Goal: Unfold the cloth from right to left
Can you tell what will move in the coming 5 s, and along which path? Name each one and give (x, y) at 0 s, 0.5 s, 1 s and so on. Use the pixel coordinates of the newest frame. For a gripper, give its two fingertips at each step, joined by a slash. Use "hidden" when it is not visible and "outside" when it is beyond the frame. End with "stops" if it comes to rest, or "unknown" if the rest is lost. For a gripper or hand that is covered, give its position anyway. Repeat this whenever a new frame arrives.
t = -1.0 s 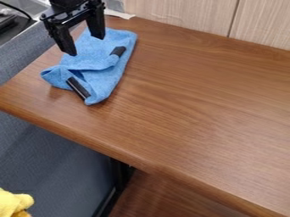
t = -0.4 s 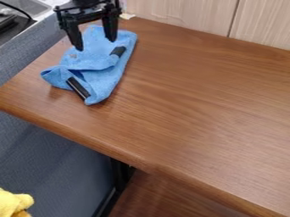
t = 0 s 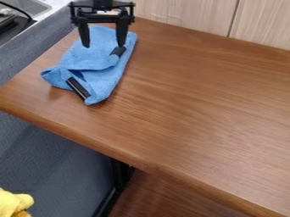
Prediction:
blue cloth: (92, 65) (92, 65) (92, 65) (93, 65) (93, 65) (94, 65) (92, 61) (86, 61) (84, 62) stops
black robot gripper: (87, 47)/(121, 46) (95, 52)/(125, 53) (104, 58)/(129, 60) (109, 60)/(127, 63) (114, 61)/(120, 63) (107, 50)/(113, 51) (88, 26)/(94, 27) (62, 33)/(69, 33) (47, 43)/(55, 44) (39, 44)/(56, 44) (32, 43)/(61, 43)

